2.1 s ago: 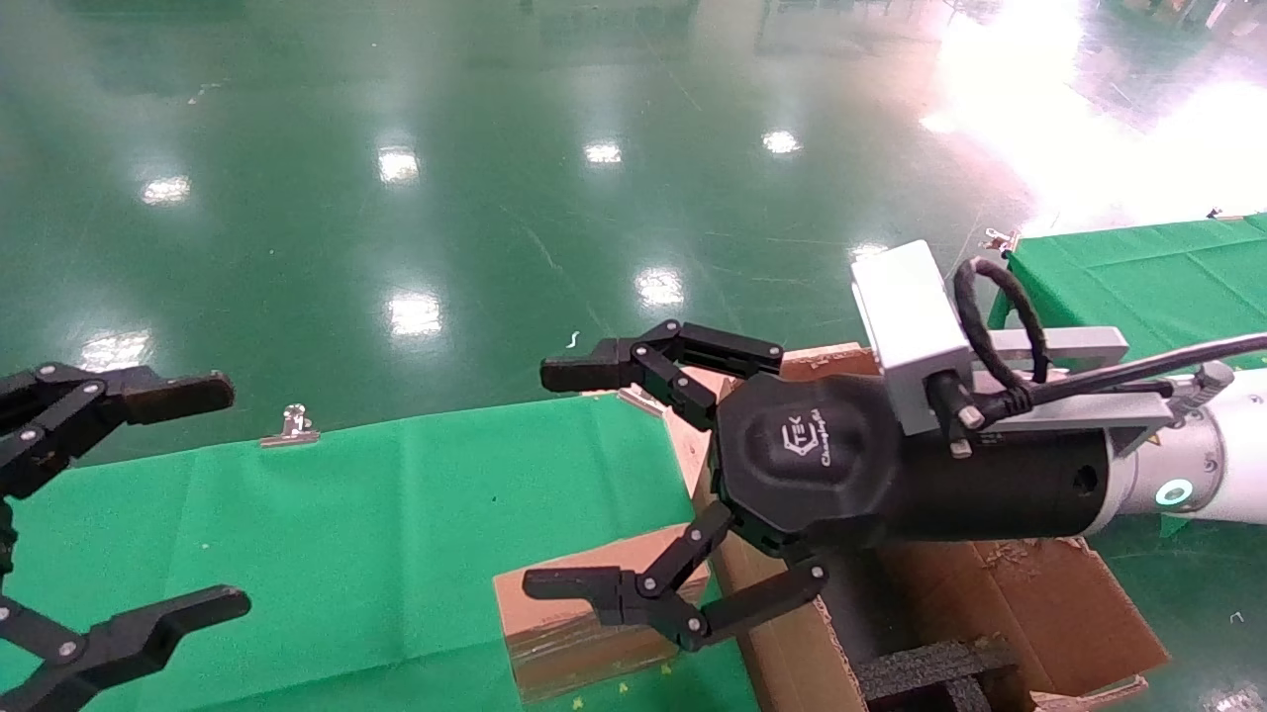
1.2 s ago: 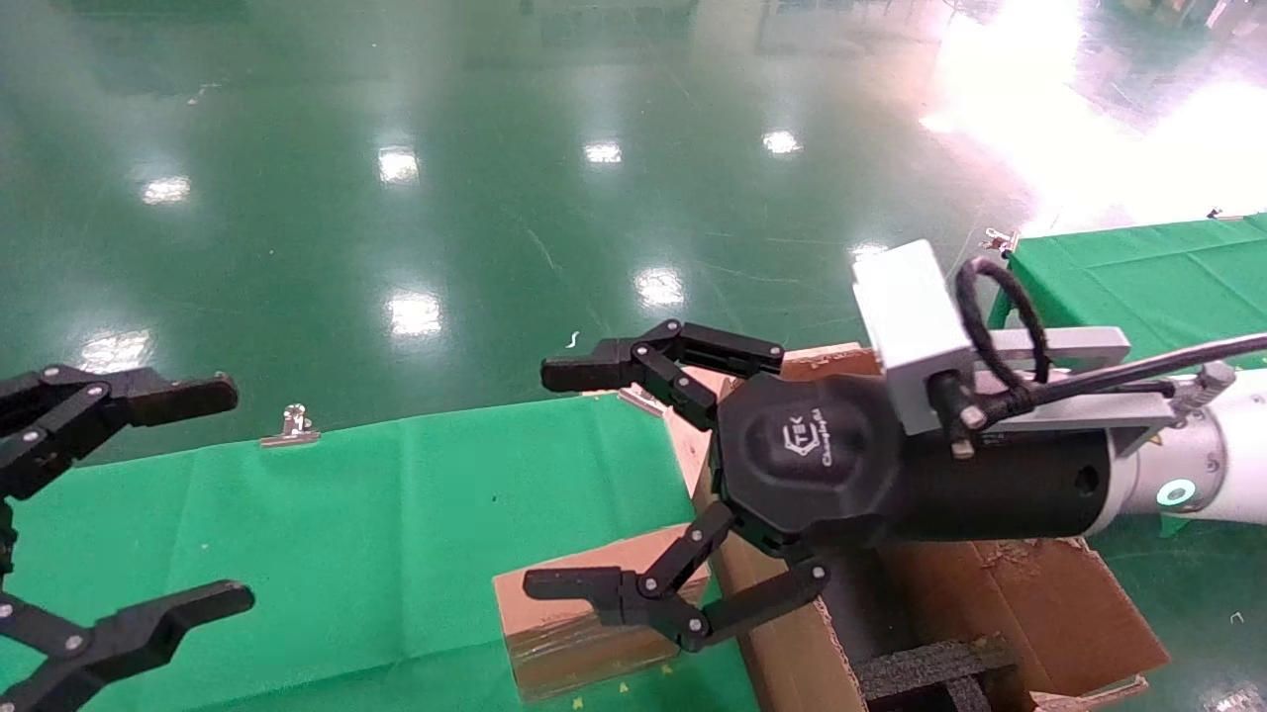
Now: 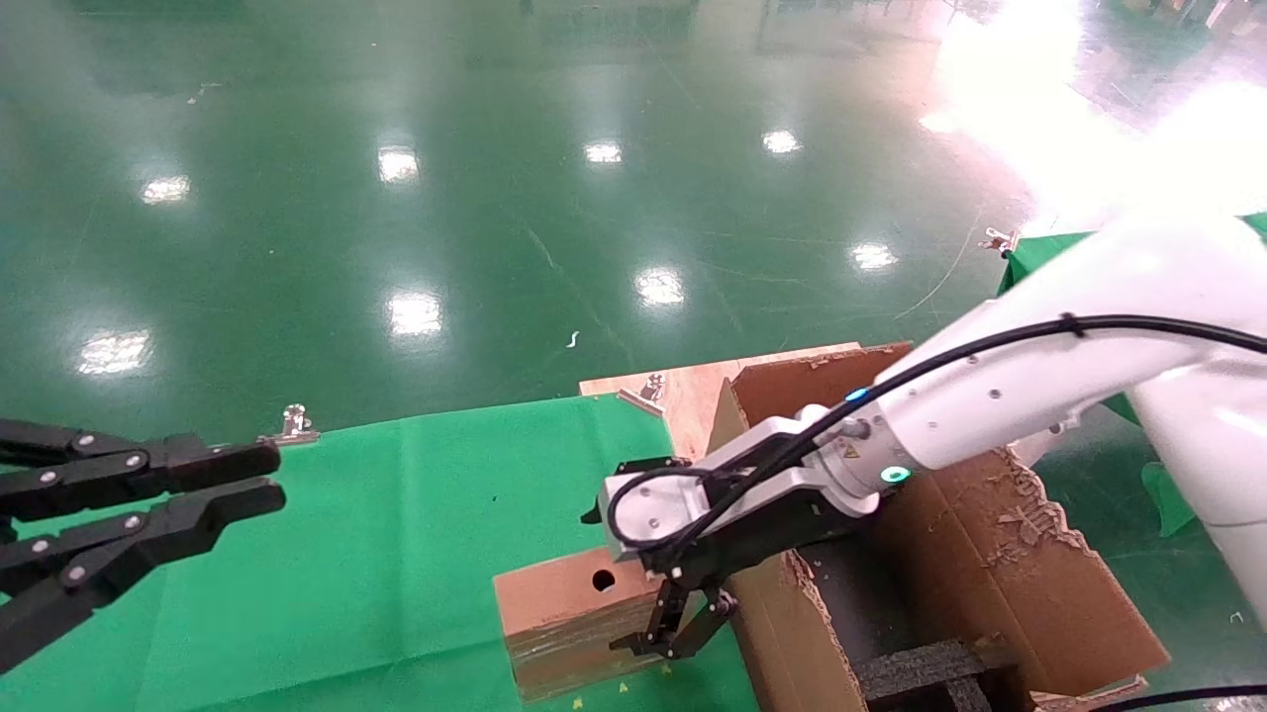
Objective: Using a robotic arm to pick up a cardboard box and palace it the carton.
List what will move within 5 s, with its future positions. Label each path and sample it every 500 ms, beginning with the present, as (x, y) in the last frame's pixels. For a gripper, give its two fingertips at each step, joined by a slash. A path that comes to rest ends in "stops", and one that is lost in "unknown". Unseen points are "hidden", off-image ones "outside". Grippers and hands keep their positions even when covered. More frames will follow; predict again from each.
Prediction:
small cardboard box: (602, 611) (602, 611) (602, 611) (602, 612) (603, 587) (628, 468) (680, 335) (804, 363) (998, 432) (1006, 448) (1013, 462)
robot's left gripper: (179, 510)/(174, 465) (180, 494)/(178, 479) (179, 511)/(173, 463) (165, 556)/(151, 431) (143, 591)/(127, 413) stops
robot's right gripper: (619, 627)/(594, 529) (633, 621)/(601, 531) (635, 620)/(602, 535) (627, 612)/(602, 546) (615, 588)/(604, 558) (631, 460)/(624, 440) (700, 350)/(695, 329) (850, 358)/(846, 338) (1024, 437)/(1023, 418) (1031, 454)/(1033, 437) (1029, 447)/(1039, 439)

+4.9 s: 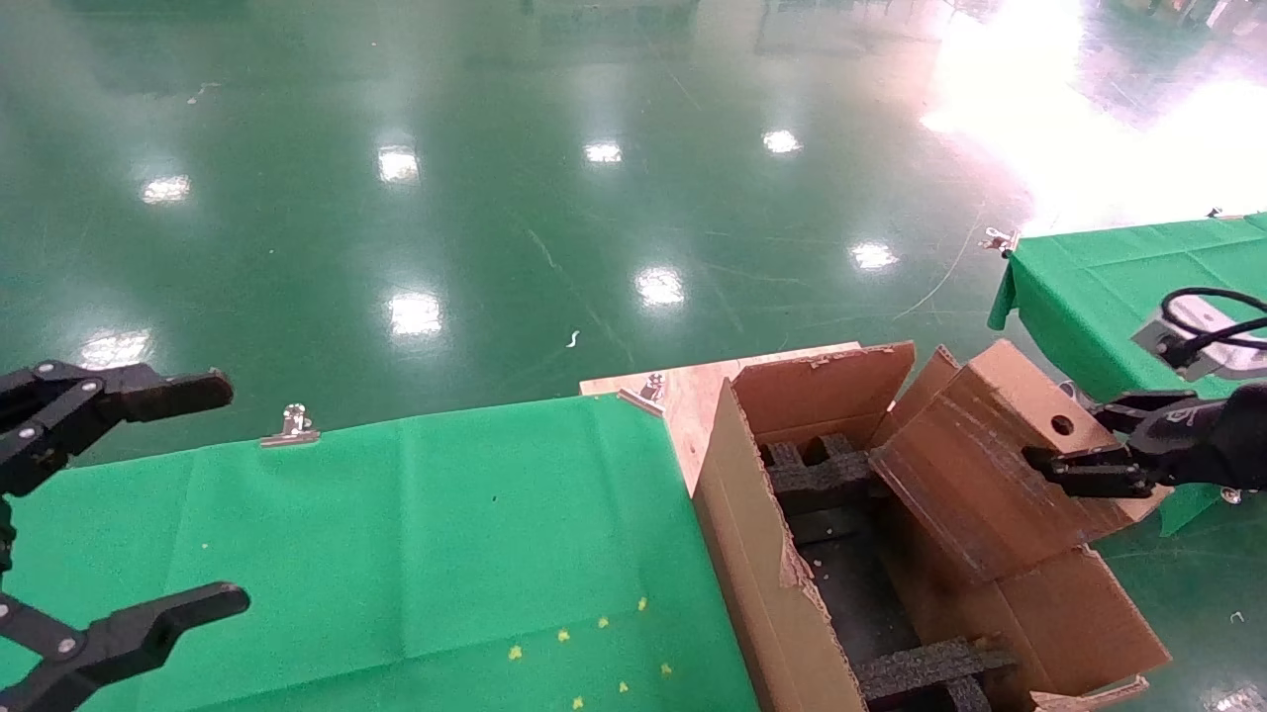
small cardboard box: (1014, 461) (1010, 465) (1022, 496) (1000, 516) (974, 526) (961, 535) (948, 543) (934, 552) (926, 562) (918, 572) (915, 576)
robot's right gripper: (1028, 448)/(1037, 438) (1031, 445)/(1041, 439) (1039, 474)/(1051, 471) (1014, 495)/(1026, 492) (980, 508)/(991, 505) (951, 526)/(962, 523) (931, 541)/(941, 537) (924, 547)/(935, 543) (920, 536)/(944, 529) (909, 487)/(955, 471) (832, 378)/(886, 352)

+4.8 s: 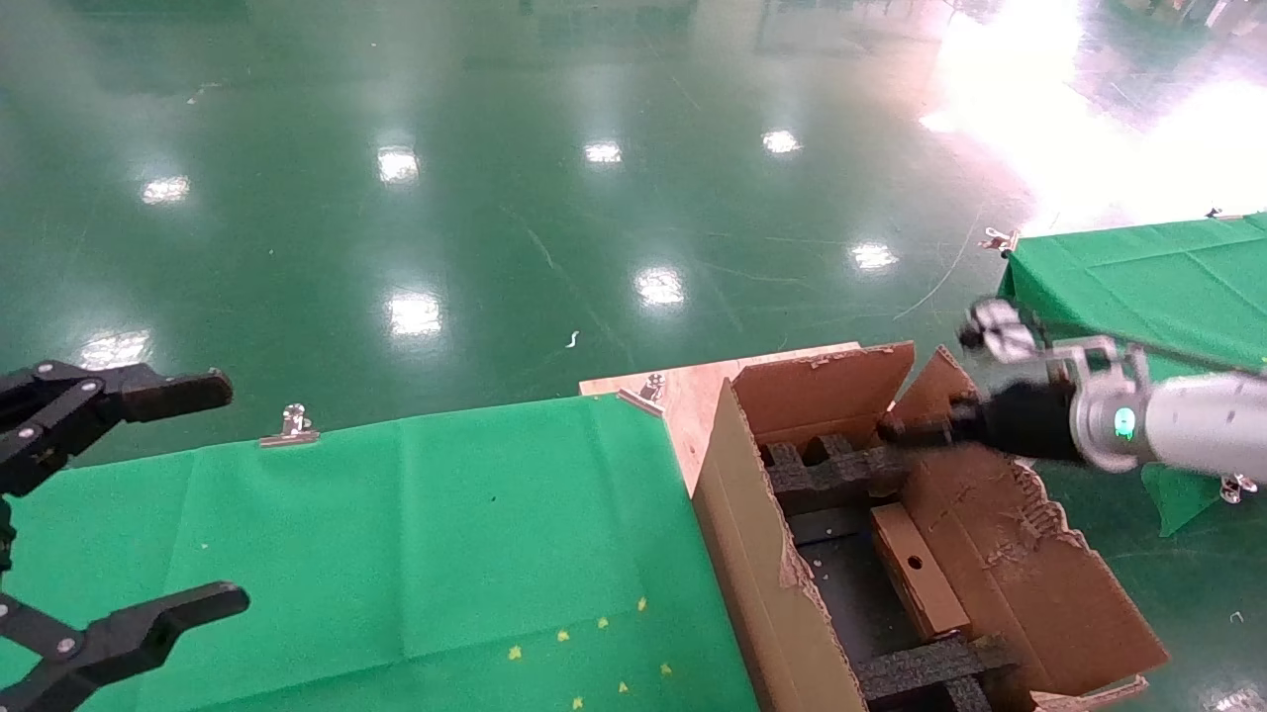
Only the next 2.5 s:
robot's right gripper: (876, 419)/(930, 398) (763, 358)/(815, 321) (732, 362)/(781, 321) (659, 387)/(703, 332) (586, 426)/(621, 347) (543, 476)/(566, 362)

